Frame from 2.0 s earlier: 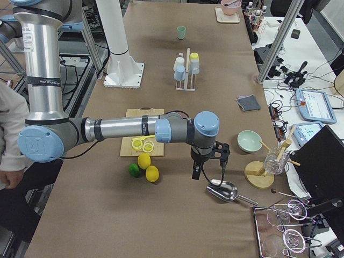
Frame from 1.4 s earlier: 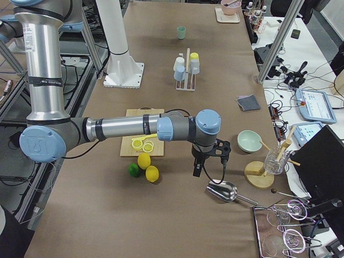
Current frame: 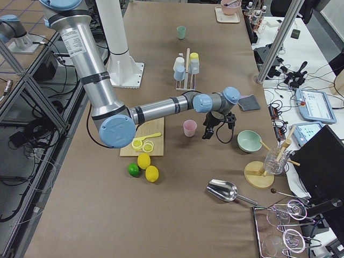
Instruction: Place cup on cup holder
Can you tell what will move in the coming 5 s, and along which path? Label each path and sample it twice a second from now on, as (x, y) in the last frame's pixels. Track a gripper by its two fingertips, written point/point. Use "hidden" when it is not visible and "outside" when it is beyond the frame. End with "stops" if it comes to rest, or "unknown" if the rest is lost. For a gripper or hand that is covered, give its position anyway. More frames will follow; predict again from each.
robot's left gripper: outside outside/(222, 2) (211, 9)/(212, 16) (203, 16)/(204, 24) (194, 21)/(194, 27) (188, 24)/(188, 31) (184, 26)/(183, 33) (181, 27)/(179, 34) (177, 28)/(176, 35) stops
robot's right gripper: (204, 126)/(203, 139) (206, 123)/(206, 134) (205, 121)/(205, 133) (204, 121)/(204, 133) (202, 121)/(202, 133) (199, 123)/(200, 134) (195, 123)/(196, 135) (192, 123)/(193, 135) (189, 125)/(190, 137) stops

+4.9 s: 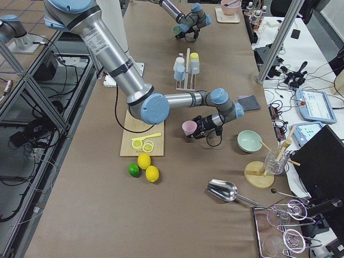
pink cup: (190, 128) (197, 123) (204, 118) (211, 111) (217, 103) (223, 96) (223, 85) (223, 83) (221, 78) (218, 72) (213, 66)
green cup: (178, 31) (185, 26) (191, 22) (201, 19) (212, 16) (222, 13) (228, 12) (221, 18) (208, 27) (195, 35) (185, 40)
robot's left gripper: (176, 30)/(175, 35) (181, 28)/(180, 32) (188, 24)/(189, 28) (202, 19)/(204, 23) (214, 19)/(216, 21) (227, 14)/(228, 15) (234, 12)/(234, 13) (233, 10)/(231, 9) (219, 21)/(216, 20) (203, 34)/(199, 34) (191, 39)/(186, 40)
robot's right gripper: (187, 128)/(187, 137) (195, 121)/(196, 130) (204, 115)/(205, 125) (208, 105)/(211, 116) (215, 95)/(219, 105) (220, 87)/(227, 95) (218, 78)/(227, 84) (218, 79)/(228, 81) (217, 74)/(227, 73) (210, 68)/(220, 66) (206, 61)/(215, 58)

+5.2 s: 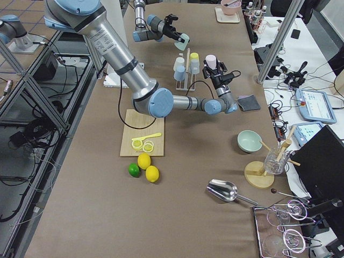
pink cup: (212, 63) (210, 61) (208, 59) (201, 60) (198, 60) (197, 61) (196, 66) (195, 70) stops
green cup: (182, 42) (182, 44) (181, 46) (182, 46) (182, 47) (182, 48) (182, 51) (181, 55) stops
robot's left gripper: (189, 40)/(185, 41) (188, 43)/(184, 44) (189, 44)/(184, 45) (189, 44)/(185, 46) (189, 44)/(185, 46) (189, 46)/(185, 47) (189, 46)/(185, 48) (191, 43)/(185, 46) (194, 38)/(189, 41) (213, 25)/(210, 30) (226, 21)/(224, 28)
robot's right gripper: (205, 60)/(214, 57) (204, 59)/(214, 56) (201, 56)/(210, 53) (194, 56)/(203, 53) (191, 57)/(199, 54) (191, 58)/(199, 55) (192, 59)/(203, 55) (197, 56)/(209, 54) (210, 55)/(216, 59) (218, 56)/(213, 65) (214, 76)/(206, 88)

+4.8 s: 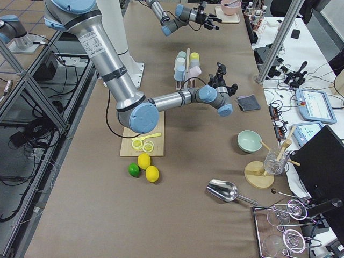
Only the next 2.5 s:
robot's left gripper: (223, 21)/(220, 28) (223, 20)/(221, 27) (208, 13)/(206, 18) (196, 8)/(194, 13) (190, 2)/(189, 7) (192, 3)/(191, 7)
robot's right gripper: (218, 64)/(211, 75) (207, 85)/(198, 96) (194, 103)/(190, 117) (183, 117)/(186, 131) (189, 131)/(194, 144) (198, 144)/(196, 160)

